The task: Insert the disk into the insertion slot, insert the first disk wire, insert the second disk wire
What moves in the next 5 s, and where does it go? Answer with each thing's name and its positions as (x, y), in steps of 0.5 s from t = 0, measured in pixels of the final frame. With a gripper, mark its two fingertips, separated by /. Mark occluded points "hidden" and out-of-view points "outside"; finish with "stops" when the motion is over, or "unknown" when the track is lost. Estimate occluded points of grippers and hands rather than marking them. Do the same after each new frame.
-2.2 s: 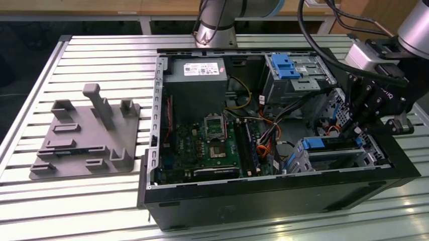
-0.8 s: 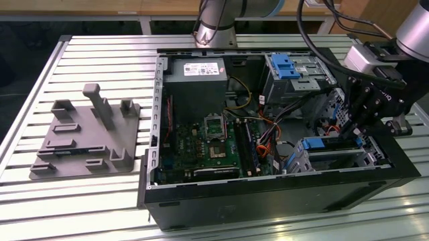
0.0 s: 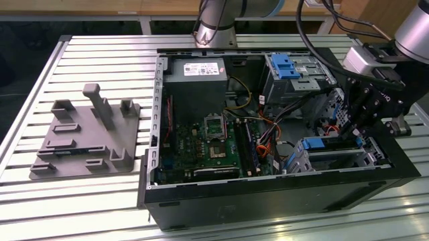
gripper: (344, 136)/(346, 139) (343, 137)/(345, 140) (343, 138)/(345, 141) (342, 133)/(348, 143) (345, 126)/(355, 140) (349, 120)/(359, 135) (352, 118)/(362, 132) (352, 117)/(363, 131) (352, 117)/(363, 131) (352, 116)/(363, 131) (349, 112)/(359, 125)

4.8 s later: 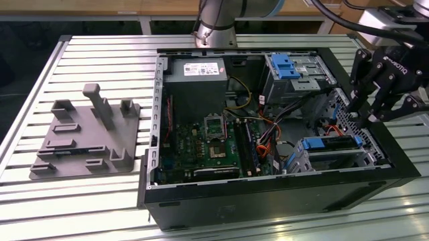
gripper: (350, 114)/(361, 128) (348, 110)/(358, 123) (346, 108)/(356, 120) (340, 104)/(351, 116) (332, 106)/(342, 117) (329, 110)/(340, 120) (326, 110)/(336, 120) (326, 112)/(337, 122) (326, 113)/(337, 122) stops

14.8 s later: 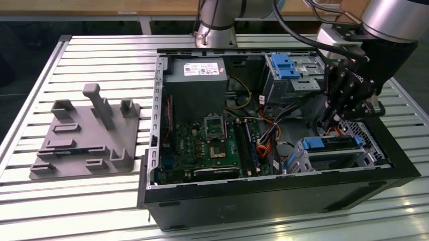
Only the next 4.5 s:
gripper: (325, 122)/(328, 126) (327, 124)/(329, 128) (328, 127)/(330, 131) (329, 128)/(331, 133) (329, 128)/(331, 132) (330, 129)/(332, 133) (330, 129)/(332, 133) (330, 129)/(332, 133) (331, 132)/(334, 136) (331, 132)/(334, 137)

